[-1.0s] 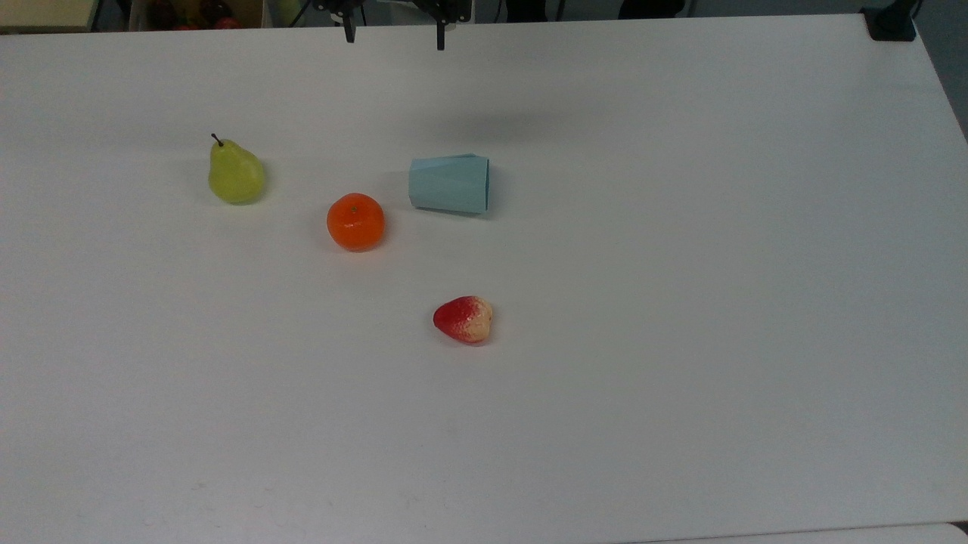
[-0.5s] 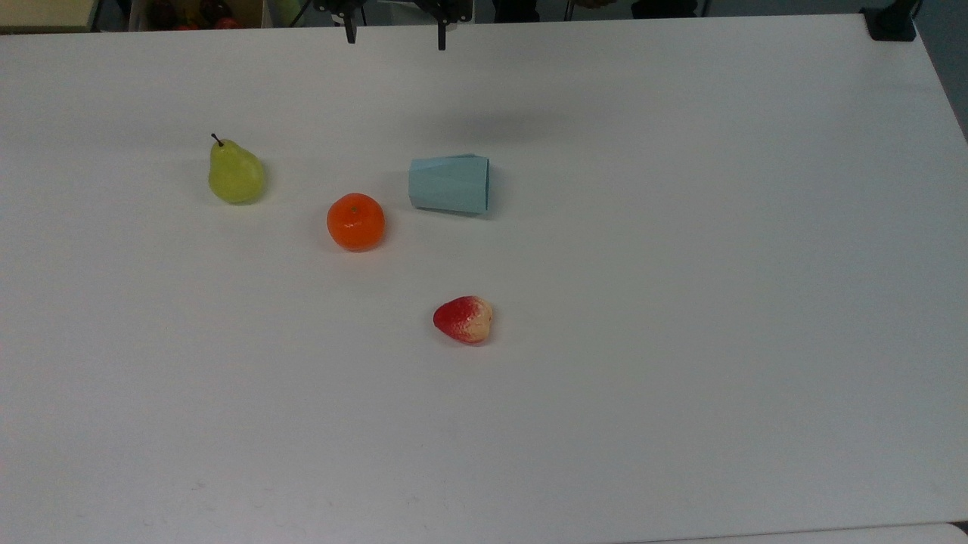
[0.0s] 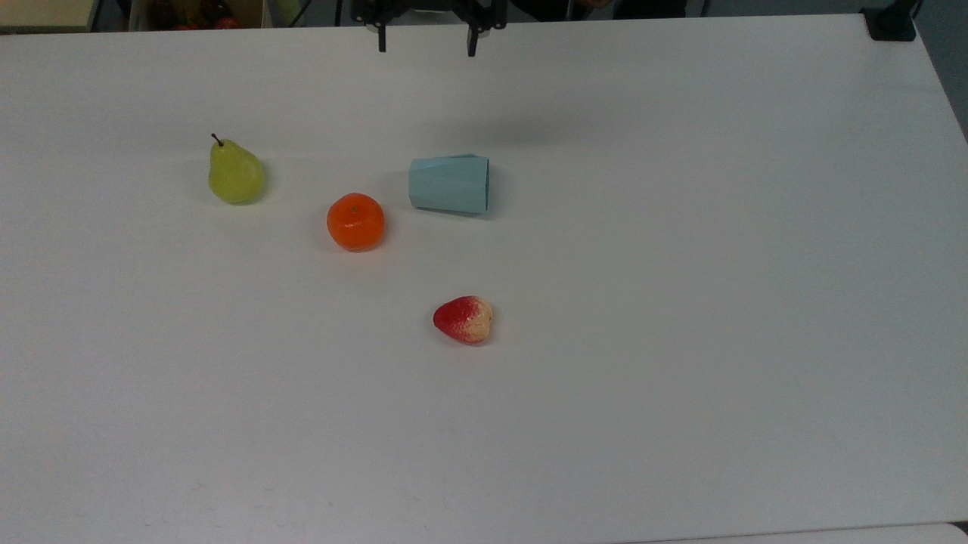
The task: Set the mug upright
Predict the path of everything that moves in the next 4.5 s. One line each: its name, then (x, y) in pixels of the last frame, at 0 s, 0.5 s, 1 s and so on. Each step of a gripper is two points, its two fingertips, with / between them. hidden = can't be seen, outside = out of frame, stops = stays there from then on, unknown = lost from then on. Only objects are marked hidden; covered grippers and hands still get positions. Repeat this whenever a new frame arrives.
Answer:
teal faceted mug: (449, 183) (449, 183) (449, 183) (449, 183) (439, 182) (431, 158) (492, 171) (523, 176) (532, 177) (532, 177)
gripper: (385, 46)/(465, 50) (468, 79)/(533, 92) (486, 123)/(532, 145) (469, 149)/(501, 175) (433, 154)/(448, 168) (418, 141)/(423, 145) (455, 151)/(461, 153) (505, 178)/(512, 177) (486, 184)/(517, 176) (449, 160)/(518, 150)

